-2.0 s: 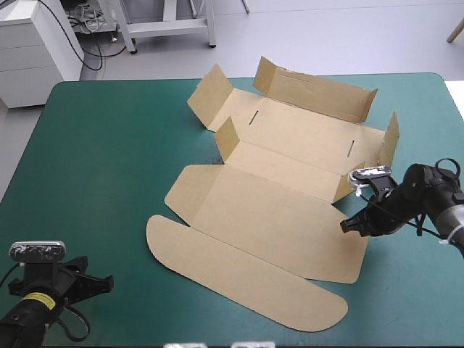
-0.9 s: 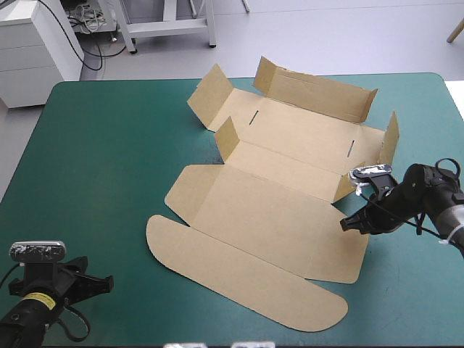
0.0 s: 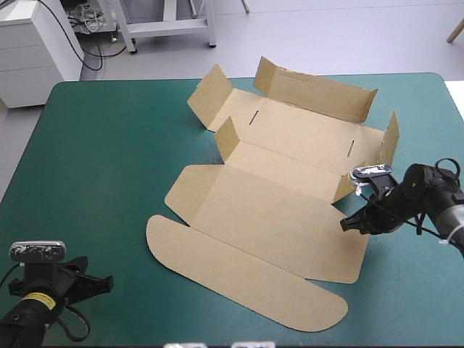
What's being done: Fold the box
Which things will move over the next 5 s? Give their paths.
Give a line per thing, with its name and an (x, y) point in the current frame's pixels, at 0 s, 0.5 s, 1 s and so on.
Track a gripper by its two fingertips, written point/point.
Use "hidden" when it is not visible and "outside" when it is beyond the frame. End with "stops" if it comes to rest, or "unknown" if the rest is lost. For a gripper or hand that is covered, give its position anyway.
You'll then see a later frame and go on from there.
right gripper: (358, 228)/(363, 231) (371, 182)/(376, 184) (390, 179)/(396, 181) (388, 184)/(390, 166) (379, 175)/(379, 146) (363, 159)/(375, 144) (348, 154)/(380, 160) (345, 173)/(376, 181) (339, 180)/(361, 186) (339, 181)/(361, 185) (333, 176)/(351, 180)

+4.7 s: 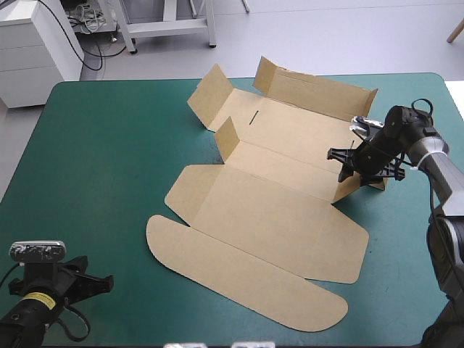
brown cardboard box: (279, 196) (271, 200) (264, 203) (247, 209) (221, 219) (215, 236) (212, 240) stops
right gripper: (339, 181)/(361, 185) (329, 173)/(343, 177) (318, 166)/(326, 169) (289, 158)/(292, 158) (239, 153)/(241, 150) (223, 167)/(223, 164) (217, 172)/(217, 168) (251, 152)/(253, 148) (295, 126)/(298, 123) (361, 158)/(366, 159) (383, 212)/(386, 212)

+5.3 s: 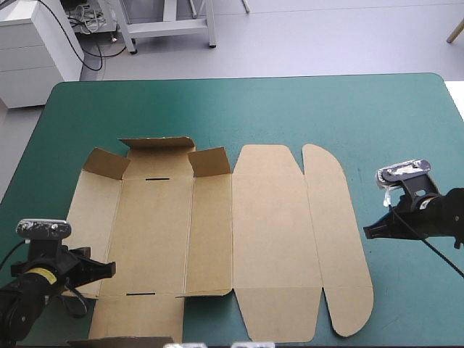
brown cardboard box: (212, 241) (212, 241) (212, 241) (212, 241) (212, 241) (212, 241) (213, 241) (215, 241) (220, 237) (218, 231) (234, 215)
left gripper: (42, 249)/(88, 249) (30, 191)/(72, 192) (1, 201)/(8, 216) (32, 218)/(48, 231) (63, 232)/(78, 238) (83, 241)/(98, 238) (95, 252)/(106, 248) (99, 254)/(102, 253) (97, 253)/(100, 253) (93, 237)/(97, 237) (112, 185)/(115, 187)

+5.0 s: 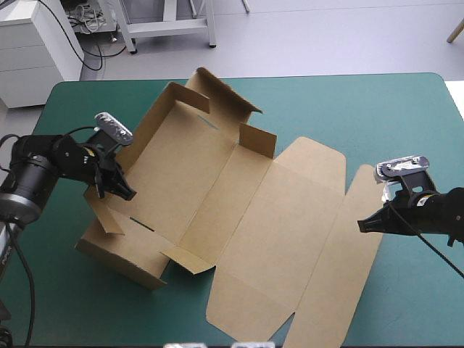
brown cardboard box: (235, 214) (244, 221) (259, 224) (274, 225) (288, 225) (289, 225) (292, 228) (296, 232) (298, 235) (296, 236) (294, 236)
left gripper: (113, 181)/(117, 183) (160, 137)/(163, 142) (199, 128)/(200, 132) (231, 126)/(232, 131) (243, 133)/(244, 138) (244, 133)/(244, 138) (250, 134)/(250, 139) (256, 135)/(257, 139) (262, 136)/(262, 140) (262, 138)/(262, 143) (262, 140)/(262, 144)
right gripper: (378, 223)/(381, 220) (378, 223)/(381, 220) (378, 223)/(381, 220) (378, 223)/(381, 220) (378, 220)/(378, 212) (379, 230)/(366, 210) (379, 223)/(364, 202) (379, 217)/(363, 194) (379, 205)/(365, 181) (382, 173)/(376, 148) (382, 141)/(383, 115)

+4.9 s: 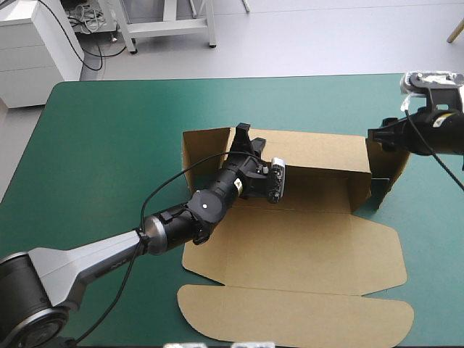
brown cardboard box: (294, 236) (294, 236) (294, 236) (294, 236) (291, 237) (288, 238) (285, 238) (279, 238) stops
right gripper: (384, 149)/(384, 122) (376, 115)/(380, 91) (372, 115)/(398, 114) (374, 135)/(403, 138) (380, 148)/(407, 151) (388, 153)/(417, 159) (389, 168)/(409, 171) (384, 197)/(381, 191) (375, 223)/(359, 208) (362, 226)/(348, 208) (343, 228)/(333, 208)

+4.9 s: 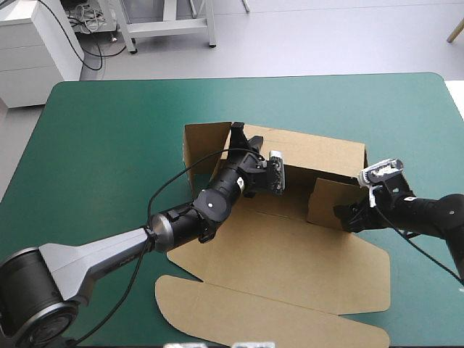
brown cardboard box: (277, 237) (276, 237) (276, 237) (276, 236) (276, 235) (277, 234) (276, 236) (277, 237) (280, 237) (280, 231) (281, 227)
left gripper: (260, 138)/(260, 142) (260, 138)/(260, 142) (259, 138)/(260, 142) (257, 136)/(258, 141) (255, 135)/(255, 139) (253, 135)/(255, 144) (253, 137)/(260, 164) (227, 137)/(243, 150) (104, 141)/(146, 150) (82, 148)/(122, 152) (65, 153)/(104, 154)
right gripper: (346, 229)/(335, 210) (334, 223)/(328, 202) (336, 218)/(333, 196) (338, 202)/(343, 189) (341, 186)/(354, 181) (341, 177)/(352, 176) (336, 172)/(342, 171) (333, 170)/(338, 170) (328, 166)/(334, 167) (321, 149)/(327, 149) (315, 136)/(321, 135)

